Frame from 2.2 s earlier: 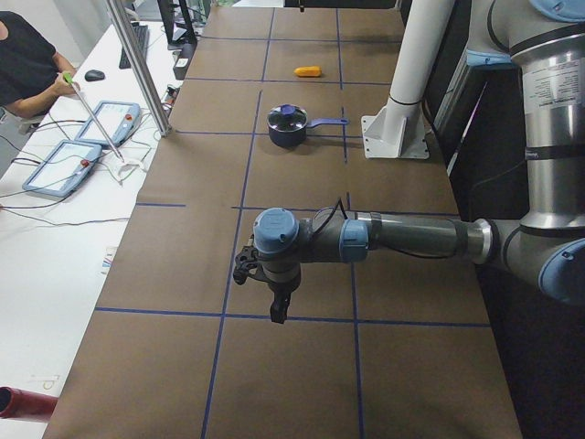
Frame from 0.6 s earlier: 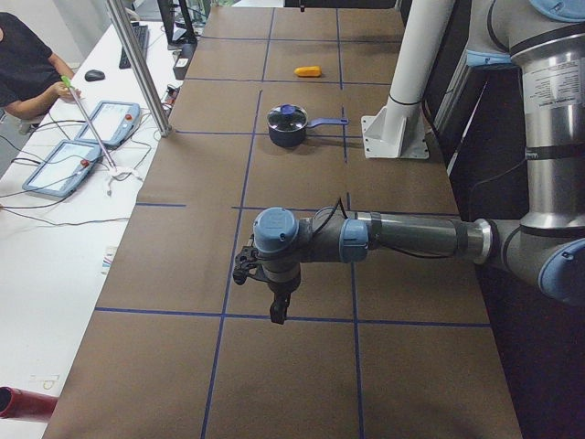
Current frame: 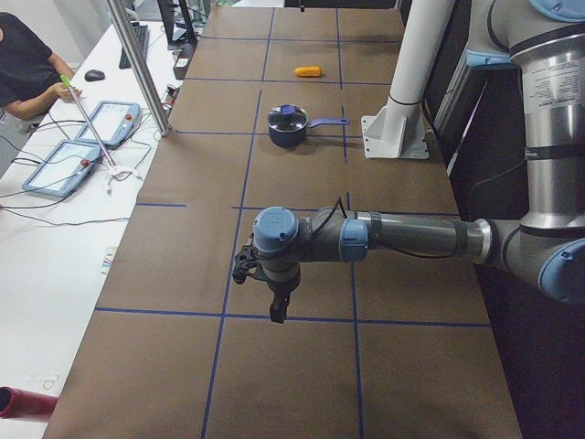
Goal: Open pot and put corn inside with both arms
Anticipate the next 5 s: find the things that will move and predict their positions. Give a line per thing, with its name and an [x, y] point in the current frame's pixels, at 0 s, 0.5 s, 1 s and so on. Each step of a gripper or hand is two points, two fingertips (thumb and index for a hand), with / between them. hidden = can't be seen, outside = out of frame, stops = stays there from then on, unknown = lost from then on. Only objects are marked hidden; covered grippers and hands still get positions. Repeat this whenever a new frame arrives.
glass lid with blue knob: [287, 116] [287, 116] [287, 116] [287, 116] [287, 116] [287, 116] [287, 116] [286, 113] [286, 111] [285, 120] [283, 146]
hand on the right: [66, 75]/[71, 79] [66, 75]/[71, 79] [66, 75]/[71, 79] [66, 75]/[71, 79] [66, 75]/[71, 79] [65, 74]/[71, 78] [65, 74]/[71, 78] [69, 60]/[76, 65] [73, 45]/[80, 50] [82, 34]/[89, 39] [95, 29]/[103, 31]
robot's left gripper: [283, 316]/[292, 284] [282, 315]/[291, 283] [276, 288]/[286, 257] [278, 187]/[284, 163] [290, 128]/[294, 112] [285, 113]/[288, 99] [286, 116]/[289, 103] [285, 119]/[288, 106] [286, 116]/[288, 106] [285, 117]/[287, 106] [285, 149]/[288, 139]

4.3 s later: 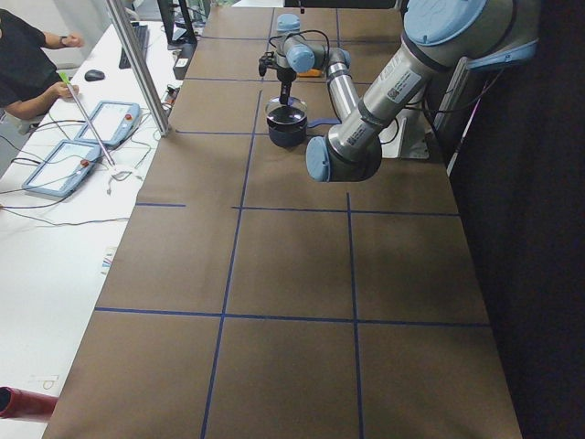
glass lid with blue knob: [285, 109] [284, 135] [282, 161] [283, 175] [285, 179] [287, 182] stops
yellow corn cob: [308, 71] [308, 71] [308, 71] [308, 71] [308, 71] [308, 71] [308, 71] [308, 71] [308, 71] [305, 79] [300, 90]
hand on the right: [76, 37]/[83, 42] [89, 31]/[97, 34] [103, 26]/[110, 26] [110, 23]/[117, 22] [111, 23]/[118, 22] [111, 24]/[119, 23] [124, 24]/[132, 23] [130, 24]/[138, 24] stops
robot's left gripper: [285, 110]/[287, 100] [286, 135]/[289, 125] [280, 166]/[284, 155] [284, 179]/[287, 168] [285, 181]/[288, 169] [283, 183]/[286, 165] [286, 184]/[289, 165] [286, 185]/[289, 166] [286, 185]/[289, 166] [287, 186]/[290, 167] [284, 209]/[289, 188]
robot's right gripper: [303, 13]/[301, 6] [303, 13]/[301, 6] [303, 14]/[302, 7] [303, 16]/[301, 9] [304, 18]/[302, 12] [300, 35]/[299, 29] [305, 64]/[307, 57] [311, 73]/[312, 66] [311, 75]/[312, 70] [311, 74]/[311, 71] [301, 89]/[303, 87]

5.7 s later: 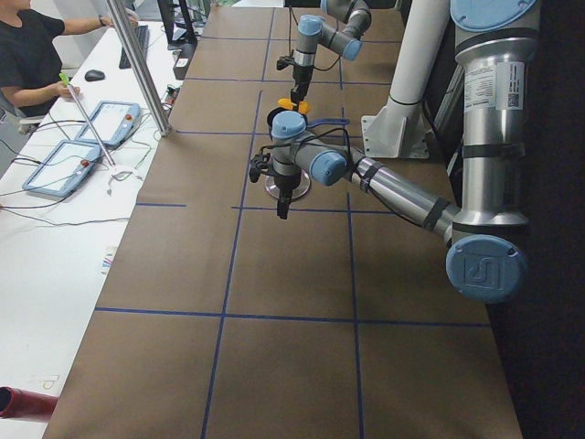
yellow corn cob: [293, 105] hidden hidden hidden [285, 129] stops
robot's left gripper: [284, 217]/[289, 196] [283, 215]/[289, 193] [284, 215]/[290, 194] [281, 233]/[291, 212] [270, 263]/[285, 239] [275, 283]/[287, 254] [280, 292]/[288, 261] [279, 299]/[288, 268] [279, 293]/[288, 262] stops
robot's right gripper: [295, 115]/[298, 111] [292, 120]/[296, 116] [291, 116]/[299, 109] [291, 74]/[295, 67] [290, 29]/[290, 21] [294, 9]/[293, 2] [300, 4]/outside stops

